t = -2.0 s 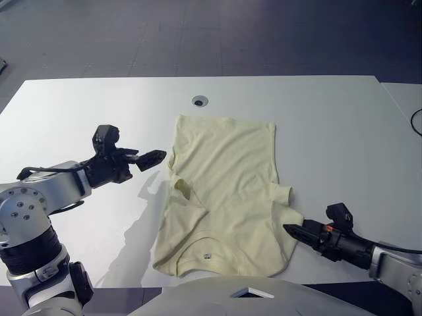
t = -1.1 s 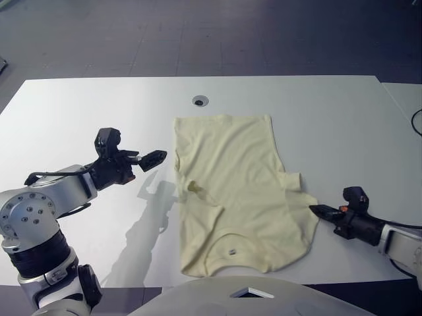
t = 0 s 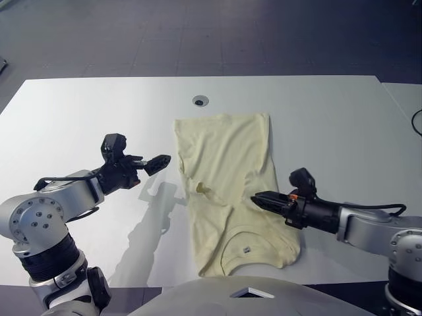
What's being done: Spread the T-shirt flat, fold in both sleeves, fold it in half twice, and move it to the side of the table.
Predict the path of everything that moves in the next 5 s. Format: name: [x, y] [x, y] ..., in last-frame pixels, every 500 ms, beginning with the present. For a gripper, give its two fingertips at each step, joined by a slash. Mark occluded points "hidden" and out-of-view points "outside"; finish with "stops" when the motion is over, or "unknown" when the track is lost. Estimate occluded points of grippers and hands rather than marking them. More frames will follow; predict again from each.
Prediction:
pale yellow T-shirt: [235, 196] [235, 196] [234, 196] [233, 196] [233, 197] [232, 198] [231, 195] [227, 196] [224, 191] [220, 185] [217, 176]
left gripper: [171, 157]/[143, 157] [171, 165]/[144, 163] [175, 170]/[148, 167] [172, 212]/[155, 187] [180, 250]/[175, 212] [200, 258]/[204, 231] [207, 247]/[212, 235] [200, 245]/[203, 241] [195, 228]/[196, 227] [190, 206]/[189, 206] [190, 171]/[187, 171]
right gripper: [251, 197]/[255, 194] [297, 207]/[316, 194] [268, 232]/[287, 205] [289, 230]/[301, 195] [303, 234]/[303, 195] [285, 250]/[276, 217] [281, 247]/[273, 232] [271, 238]/[266, 233] [264, 215]/[262, 213] [259, 189]/[259, 189] [249, 155]/[252, 154]

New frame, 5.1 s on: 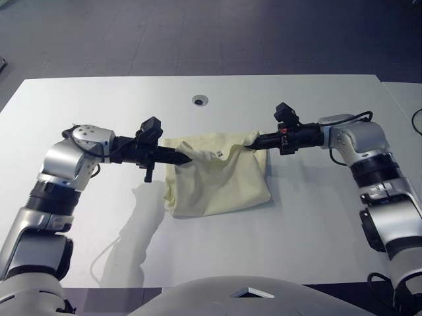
pale yellow T-shirt: [217, 174] [218, 166] [218, 164] [219, 159] [221, 157] [224, 156] [226, 161] [205, 178] [205, 178] [206, 177] [209, 176]
left gripper: [192, 159]/[189, 160] [191, 137]/[188, 138] [190, 137]/[185, 136] [189, 125]/[179, 124] [189, 150]/[177, 134] [189, 183]/[177, 149] [178, 169]/[173, 135] [187, 119]/[191, 81] [162, 164]/[155, 128] [159, 208]/[163, 182] [170, 207]/[176, 194]
right gripper: [245, 146]/[249, 144] [235, 133]/[239, 131] [243, 136]/[248, 134] [250, 116]/[257, 113] [246, 122]/[255, 107] [239, 136]/[250, 106] [243, 151]/[247, 120] [212, 167]/[214, 128] [257, 172]/[268, 133] [262, 220]/[262, 182] [247, 210]/[245, 178]

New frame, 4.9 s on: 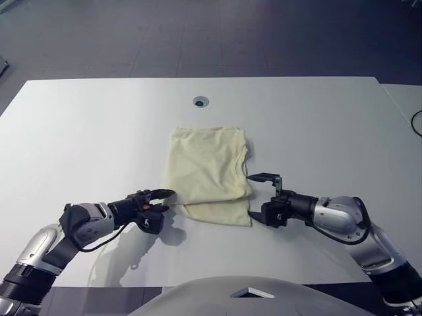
pale yellow T-shirt: [208, 176] [209, 175] [212, 178] [217, 183] [221, 188] [221, 189] [218, 187] [216, 185] [218, 180] stops
left gripper: [169, 207]/[175, 192] [174, 208]/[178, 199] [177, 207]/[179, 202] [180, 206]/[180, 201] [182, 205]/[181, 200] [185, 190]/[183, 187] [186, 174]/[183, 172] [183, 171]/[181, 170] [182, 164]/[176, 160] [181, 126]/[169, 115] [211, 162]/[200, 144]
right gripper: [247, 212]/[246, 177] [247, 204]/[243, 184] [249, 197]/[245, 185] [252, 190]/[251, 183] [256, 182]/[256, 181] [253, 177]/[255, 177] [247, 173]/[251, 171] [242, 167]/[246, 165] [251, 144]/[257, 141] [223, 149]/[232, 130] [224, 175]/[228, 155]

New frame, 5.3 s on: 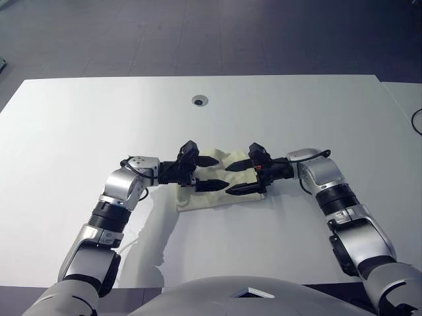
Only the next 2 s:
pale yellow T-shirt: [218, 180] [218, 179] [222, 175] [263, 154] [313, 133]
left gripper: [229, 184]/[219, 162] [226, 166]/[215, 145] [205, 97]/[189, 82] [189, 65]/[163, 59] [176, 56]/[142, 57]
right gripper: [225, 191]/[225, 169] [224, 190]/[224, 165] [219, 181]/[221, 154] [262, 161]/[276, 143] [309, 136]/[339, 130]

